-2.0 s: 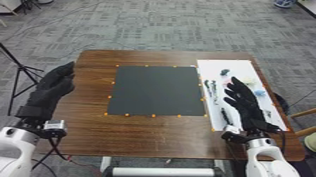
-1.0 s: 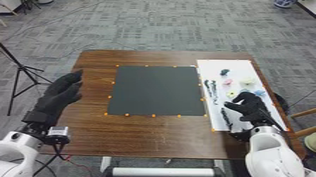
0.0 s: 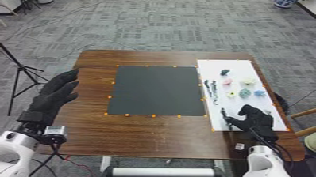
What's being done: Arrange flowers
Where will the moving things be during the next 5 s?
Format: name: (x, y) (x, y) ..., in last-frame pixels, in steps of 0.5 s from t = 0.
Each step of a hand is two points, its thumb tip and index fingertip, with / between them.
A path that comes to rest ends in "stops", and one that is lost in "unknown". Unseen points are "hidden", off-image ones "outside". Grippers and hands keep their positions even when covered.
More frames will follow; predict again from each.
dark green leafy stem: (226, 118) (226, 118) (226, 118) hidden hidden hidden hidden (146, 87) (141, 86) (131, 90) (126, 92)
left hand: (77, 95)/(78, 83) (74, 94)/(75, 81) (72, 93)/(73, 80) (72, 94)/(73, 81) (71, 93)/(72, 81) (61, 89)/(61, 76) (57, 92)/(55, 78) (78, 71)/(79, 59) (94, 59)/(97, 47) (103, 57)/(106, 46) (107, 57)/(111, 45)
right hand: (225, 118)/(239, 114) (221, 124)/(235, 118) (217, 126)/(229, 119) (220, 120)/(225, 112) (221, 115)/(225, 107) (204, 91)/(208, 85) (157, 81)/(161, 75) (142, 88)/(147, 82) (135, 92)/(140, 86) (125, 96)/(130, 90) (120, 98)/(126, 93)

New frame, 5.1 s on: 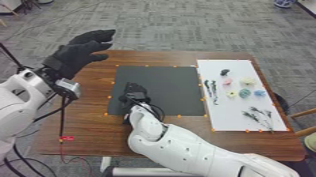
dark green leafy stem: (126, 92) hidden hidden hidden (126, 102) stops
branched light green sprig: (260, 118) (260, 118) (260, 118) (260, 118) (260, 118) (260, 118) (261, 118) (261, 118) (249, 113) (212, 95) (176, 85)
left hand: (108, 57)/(112, 45) (105, 56)/(108, 45) (102, 56)/(105, 44) (91, 59)/(94, 46) (81, 63)/(82, 51) (81, 69)/(81, 56) (80, 74)/(80, 61) (79, 77)/(79, 65) (78, 78)/(77, 65) (77, 76)/(77, 64) (80, 69)/(81, 58)
right hand: (119, 99)/(125, 93) (118, 101)/(124, 94) (116, 103)/(123, 95) (141, 88)/(152, 81) (180, 80)/(193, 74) (211, 98)/(225, 93) (242, 116)/(256, 112) (262, 127)/(272, 123) (252, 120)/(257, 116) (215, 101)/(221, 97) (179, 90)/(184, 86)

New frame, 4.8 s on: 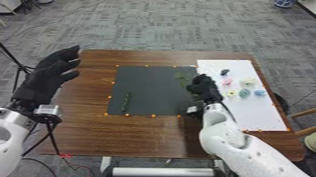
branched light green sprig: (185, 82) (163, 90) (152, 95) (150, 96) (150, 97) (150, 102) (152, 104) (156, 104) stops
left hand: (78, 73)/(80, 61) (82, 64)/(83, 52) (90, 49)/(92, 36) (96, 47)/(99, 35) (96, 47)/(99, 34) (95, 46)/(98, 34) (93, 48)/(95, 36) (90, 52)/(93, 40) stops
right hand: (188, 88)/(193, 84) (165, 93)/(169, 90) (154, 97)/(158, 94) (152, 98)/(156, 95) (152, 99)/(155, 96) (150, 99)/(153, 97) (151, 104)/(157, 100) (162, 99)/(171, 96) (169, 99)/(175, 96) (168, 108)/(170, 103) (164, 110)/(165, 105)

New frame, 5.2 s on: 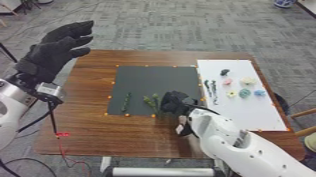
right hand: (162, 109)/(162, 104) (159, 106)/(159, 101) (160, 106)/(160, 100) (157, 101)/(157, 97) (163, 85)/(163, 79) (179, 98)/(165, 93) (175, 116)/(160, 114) (171, 122)/(156, 119) (167, 120)/(154, 115) (165, 115)/(153, 111) (166, 114)/(154, 111)

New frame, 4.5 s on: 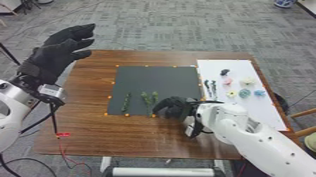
left hand: (91, 53)/(94, 41) (91, 53)/(94, 41) (91, 53)/(94, 41) (91, 53)/(94, 41) (91, 53)/(94, 41) (91, 53)/(94, 41) (91, 53)/(94, 41) (91, 53)/(93, 41) (89, 60)/(91, 48) (86, 65)/(87, 53) (80, 65)/(81, 52)
right hand: (165, 115)/(153, 111) (166, 114)/(154, 111) (166, 114)/(155, 110) (166, 113)/(156, 109) (166, 112)/(157, 106) (165, 110)/(157, 101) (164, 109)/(159, 97) (163, 108)/(160, 92) (193, 103)/(199, 95) (216, 97)/(230, 95) (215, 91)/(229, 86)

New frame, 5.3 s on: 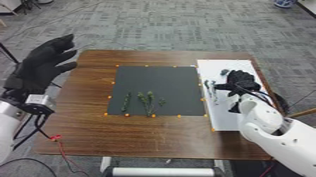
short dark green sprig: (208, 88) (208, 88) (208, 88) (208, 89) (204, 91) (189, 95) (177, 95) (175, 96) (175, 98) (174, 98) (172, 98)
slender dark green sprig: (214, 92) (214, 92) (214, 92) hidden hidden hidden hidden hidden (180, 100) (179, 101) (176, 102)
left hand: (77, 64)/(77, 52) (74, 71)/(73, 58) (71, 77)/(70, 65) (71, 79)/(70, 67) (72, 79)/(71, 67) (73, 79)/(72, 68) stops
right hand: (214, 87)/(228, 80) (213, 90)/(224, 83) (212, 93)/(221, 85) (208, 98)/(213, 91) (201, 100)/(204, 93) (185, 103)/(189, 96) (177, 103)/(180, 96) (178, 105)/(180, 98) (179, 109)/(182, 101) (177, 108)/(180, 101) (173, 108)/(178, 101)

